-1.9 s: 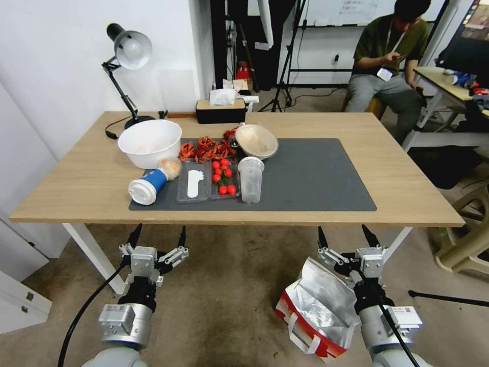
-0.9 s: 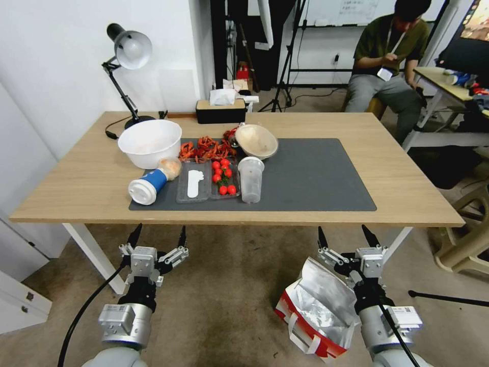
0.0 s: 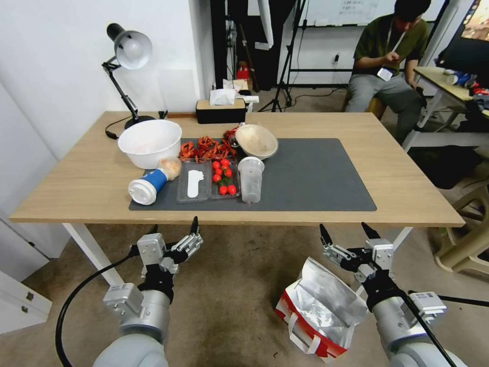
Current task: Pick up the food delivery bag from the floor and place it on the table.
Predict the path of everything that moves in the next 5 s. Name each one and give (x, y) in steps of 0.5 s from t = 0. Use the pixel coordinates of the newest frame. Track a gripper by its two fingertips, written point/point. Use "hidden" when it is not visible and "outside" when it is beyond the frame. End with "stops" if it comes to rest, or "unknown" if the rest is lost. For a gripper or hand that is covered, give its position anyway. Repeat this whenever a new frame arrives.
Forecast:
red and white foil-lined delivery bag: (319, 310) (319, 310) (321, 308) (322, 306) (323, 305) (324, 303) (325, 301) (327, 300) (328, 298) (330, 296) (332, 294)
robot's left gripper: (159, 225)/(197, 217) (158, 225)/(195, 217) (156, 224)/(194, 218) (157, 225)/(195, 219) (160, 223)/(198, 218) (164, 223)/(202, 221) stops

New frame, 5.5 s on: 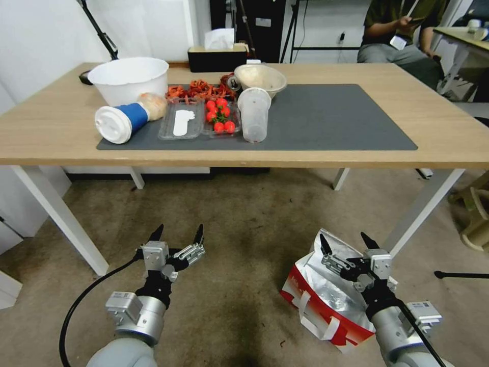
red and white foil-lined delivery bag: (335, 292) (337, 290) (338, 287) (341, 285) (343, 283) (345, 281) (347, 278) stops
robot's right gripper: (361, 234)/(322, 235) (364, 234)/(324, 235) (365, 233)/(325, 235) (366, 234)/(326, 235) (365, 234)/(325, 235) (365, 234)/(325, 236) (365, 234)/(325, 236) (368, 233)/(328, 235) (367, 234)/(327, 235) (368, 220)/(329, 227) (371, 198)/(348, 220)

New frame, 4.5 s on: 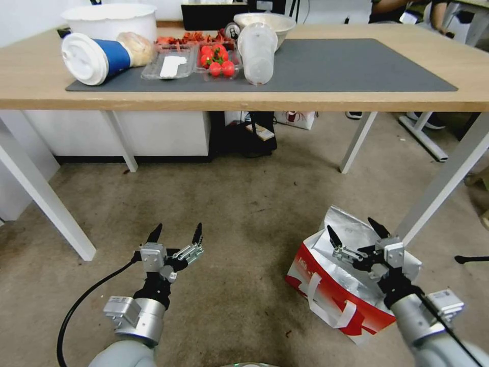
red and white foil-lined delivery bag: (349, 275) (349, 275) (349, 275) (349, 275) (349, 275) (349, 276) (348, 276) (346, 278) (338, 287) (305, 283) (283, 263)
robot's left gripper: (164, 224)/(201, 224) (160, 222)/(198, 221) (161, 223)/(200, 221) (163, 225)/(201, 224) (162, 226)/(201, 224) (156, 225)/(195, 222) (153, 223)/(192, 220) (149, 221)/(189, 217) stops
robot's right gripper: (368, 220)/(329, 227) (371, 198)/(348, 220) (396, 221)/(379, 243) (401, 235)/(387, 257) (402, 238)/(388, 259) (394, 244)/(383, 259) (389, 252)/(386, 256) (386, 254)/(386, 254) (366, 237)/(366, 237) (340, 222)/(340, 222) (330, 196)/(330, 196)

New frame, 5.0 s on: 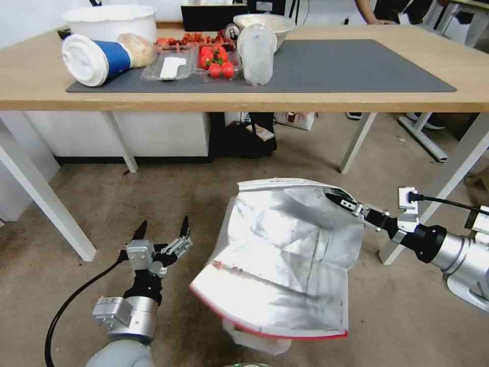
red and white foil-lined delivery bag: (283, 263) (280, 278) (272, 287) (269, 290) (272, 291) (275, 292) (273, 294) (273, 296) (276, 296) (278, 296) (281, 297)
robot's right gripper: (330, 196)/(330, 196) (318, 201)/(318, 201) (309, 208)/(309, 208) (309, 208)/(309, 208) (308, 209)/(308, 209) (308, 211)/(308, 211) (306, 214)/(306, 214) (306, 214)/(306, 214) (305, 217)/(305, 217) (307, 217)/(307, 217) (311, 218)/(311, 218)

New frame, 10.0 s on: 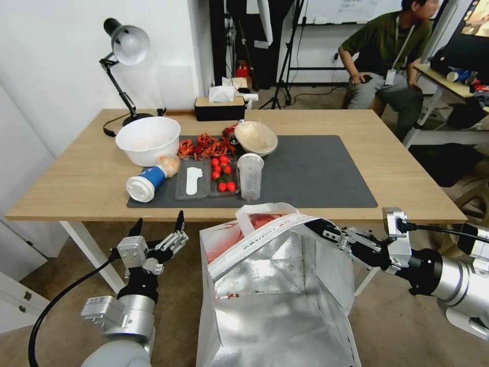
red and white foil-lined delivery bag: (277, 300) (275, 300) (280, 297) (290, 291) (315, 260) (330, 168) (352, 131) (357, 137) (356, 148) (349, 142) (337, 135)
robot's left gripper: (144, 219)/(182, 211) (141, 218)/(180, 210) (139, 217)/(178, 209) (140, 216)/(178, 208) (139, 214)/(177, 206) (136, 215)/(175, 206) (135, 218)/(174, 210) stops
robot's right gripper: (308, 224)/(308, 224) (308, 224)/(308, 225) (308, 224)/(308, 224) (324, 210)/(324, 211) (360, 164)/(360, 164) (393, 79)/(393, 79) (428, 56)/(428, 56) (427, 96)/(427, 96) (408, 100)/(408, 99) (392, 93)/(392, 93) (389, 99)/(389, 99)

